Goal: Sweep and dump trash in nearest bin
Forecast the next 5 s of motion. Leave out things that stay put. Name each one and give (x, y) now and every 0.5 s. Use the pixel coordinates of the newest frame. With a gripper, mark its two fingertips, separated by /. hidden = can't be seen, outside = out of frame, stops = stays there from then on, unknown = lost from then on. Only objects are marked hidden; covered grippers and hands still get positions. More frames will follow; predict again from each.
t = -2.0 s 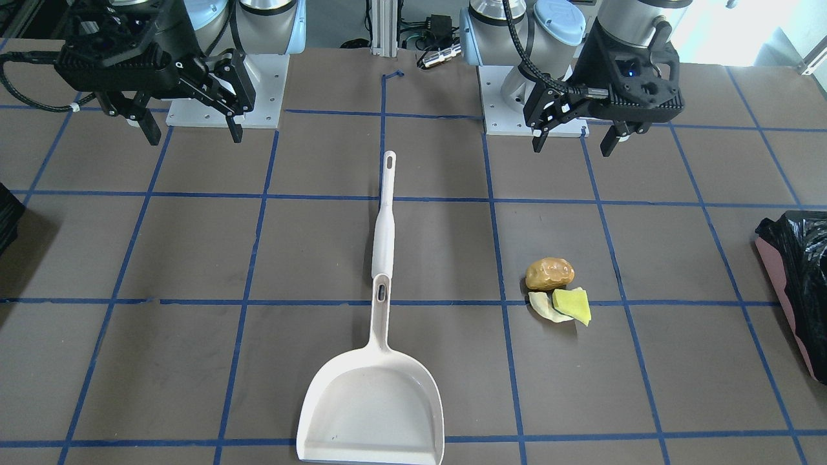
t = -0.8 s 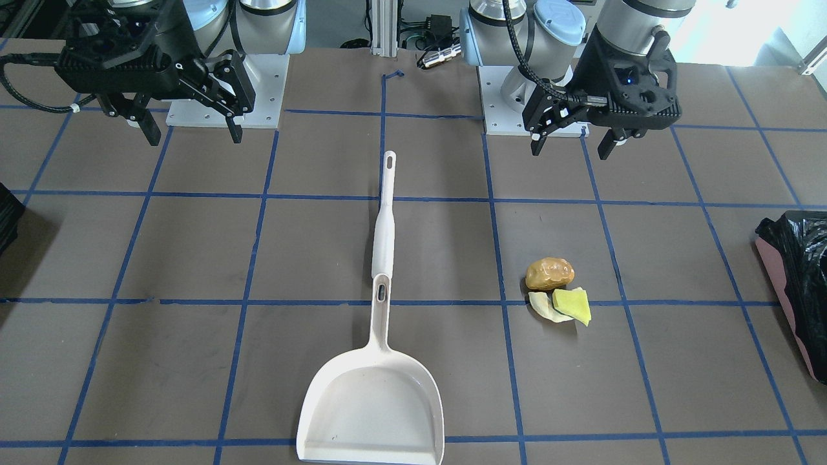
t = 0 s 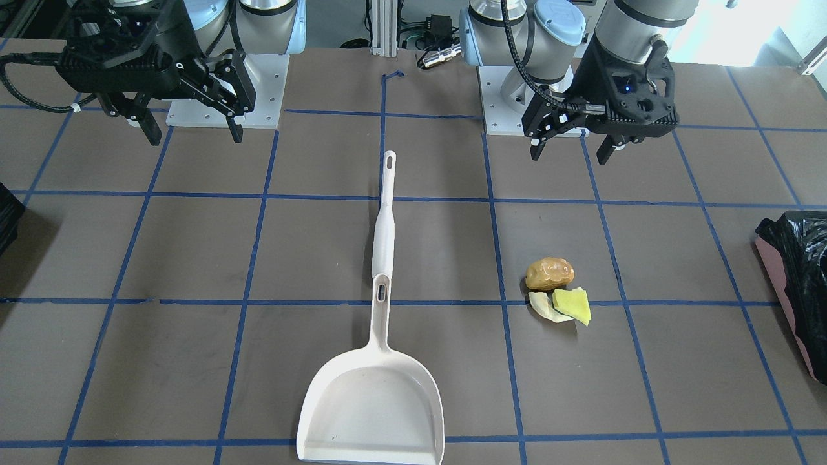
white hand brush: (384, 220) (384, 220) (384, 220) (384, 220) (384, 220) (384, 220) (384, 220) (384, 220) (382, 219) (374, 217) (364, 214)
robot's left gripper: (595, 161)/(535, 157) (596, 163)/(536, 159) (598, 170)/(538, 167) (594, 211)/(534, 208) (572, 270)/(511, 265) (516, 323)/(455, 315) (465, 339)/(409, 329) (430, 334)/(380, 322) (413, 322)/(365, 311) (403, 314)/(360, 306) (394, 309)/(360, 304)
robot's right gripper: (236, 140)/(160, 142) (237, 140)/(161, 142) (264, 136)/(198, 136) (346, 137)/(291, 138) (385, 161)/(338, 167) (406, 163)/(363, 169) (406, 170)/(368, 175) (403, 174)/(372, 176) (398, 174)/(378, 176) (391, 169)/(379, 169) (388, 163)/(376, 160)

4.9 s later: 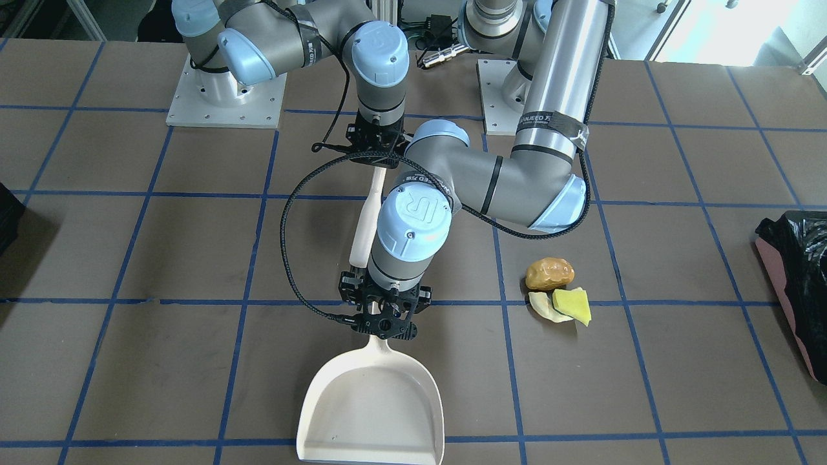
white hand brush: (368, 216) (351, 208) (350, 209) (349, 209) (374, 218) (413, 231) (450, 244) (479, 249) (507, 254) (514, 256) (514, 258)
white dustpan: (372, 390) (374, 391) (388, 394) (402, 397) (450, 384) (515, 362) (576, 339) (612, 310) (648, 281) (663, 280) (662, 293)
robot's left gripper: (395, 310)/(360, 305) (393, 307)/(361, 301) (386, 305)/(368, 302) (411, 307)/(393, 303) (486, 303)/(467, 297) (569, 290)/(553, 279) (654, 282)/(640, 267) (724, 265)/(712, 249) (745, 259)/(738, 242) (751, 268)/(746, 251) (746, 285)/(741, 269)
robot's right gripper: (388, 163)/(376, 161) (388, 162)/(377, 157) (389, 163)/(378, 157) (390, 163)/(379, 158) (400, 170)/(389, 164) (439, 182)/(427, 176) (486, 193)/(473, 188) (519, 199)/(506, 194) (545, 206)/(532, 202) (535, 204)/(522, 199) (535, 207)/(523, 202)

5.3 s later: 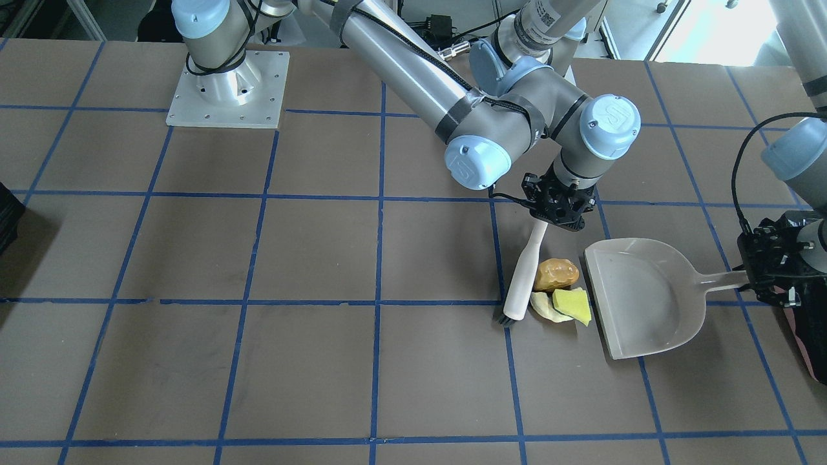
white hand brush: (529, 265) (559, 272) (569, 275) (536, 265) (502, 256) (463, 246) (411, 233) (386, 229) stops
white dustpan: (658, 296) (652, 296) (650, 297) (654, 301) (658, 305) (675, 305) (729, 296) (786, 284) (819, 261) (823, 240) hidden
brown potato-like lump: (556, 274) (583, 270) (606, 268) (616, 270) (627, 272) (647, 271) (697, 262) (756, 251) (792, 244) hidden hidden
yellow sponge piece: (572, 305) (606, 317) (633, 325) (647, 325) (661, 325) (688, 322) (752, 310) hidden hidden hidden hidden
pale curved food scrap: (548, 309) (583, 317) (612, 324) (626, 326) (641, 329) (667, 328) (728, 317) (790, 303) (823, 294) hidden hidden
robot's left gripper: (740, 287)/(735, 270) (728, 285)/(723, 269) (721, 285)/(715, 269) (719, 285)/(714, 270) (722, 288)/(716, 272) (742, 285)/(734, 270) (790, 267)/(779, 253) outside outside outside outside
robot's right gripper: (549, 213)/(537, 209) (565, 219)/(552, 216) (581, 216)/(568, 218) (571, 213)/(558, 216) (533, 194)/(520, 194) (460, 182)/(447, 182) (407, 167)/(394, 167) (400, 169)/(388, 168) (394, 171)/(382, 169) (392, 171)/(378, 169) (395, 172)/(369, 169)

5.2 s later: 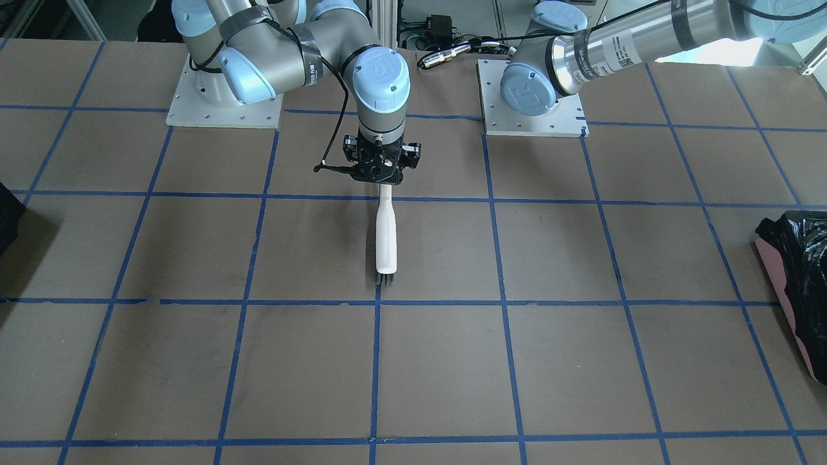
white dustpan: hidden hidden hidden hidden hidden hidden hidden hidden (708, 404) (596, 407) (485, 411)
robot's left gripper: outside outside outside outside outside outside outside outside/(815, 299) (769, 322)/(745, 311) (632, 323)/(608, 320) (484, 310)/(461, 311)
robot's right gripper: (397, 173)/(365, 169) (401, 172)/(357, 166) (400, 138)/(342, 130) (300, 129)/(235, 121) (206, 152)/(137, 142) (201, 152)/(131, 143) (199, 141)/(128, 132) stops

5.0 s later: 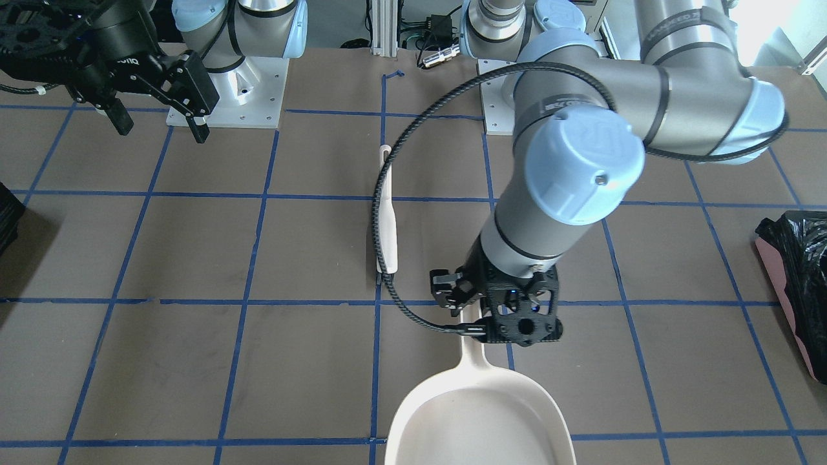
white dustpan: (479, 411) (440, 397) (400, 383) (368, 374) (367, 384) (371, 384) stops
robot's left gripper: (479, 310)/(456, 310) (405, 317)/(384, 315) (388, 299)/(369, 296) (393, 285)/(375, 282) (392, 297)/(374, 294) (395, 298)/(377, 296) (396, 297)/(378, 295) (392, 295)/(374, 293) (403, 293)/(359, 290) (411, 288)/(358, 284) (455, 282)/(400, 281)

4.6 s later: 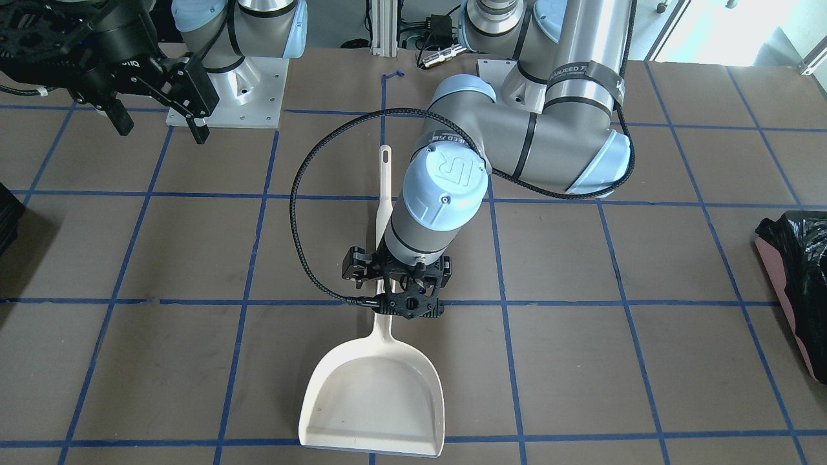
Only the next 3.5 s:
robot's left gripper: (416, 287)/(362, 283) (469, 279)/(414, 280) (519, 259)/(461, 260) (542, 205)/(483, 201) (570, 154)/(516, 145) (603, 147)/(541, 140) (601, 148)/(540, 141) (599, 159)/(539, 153)

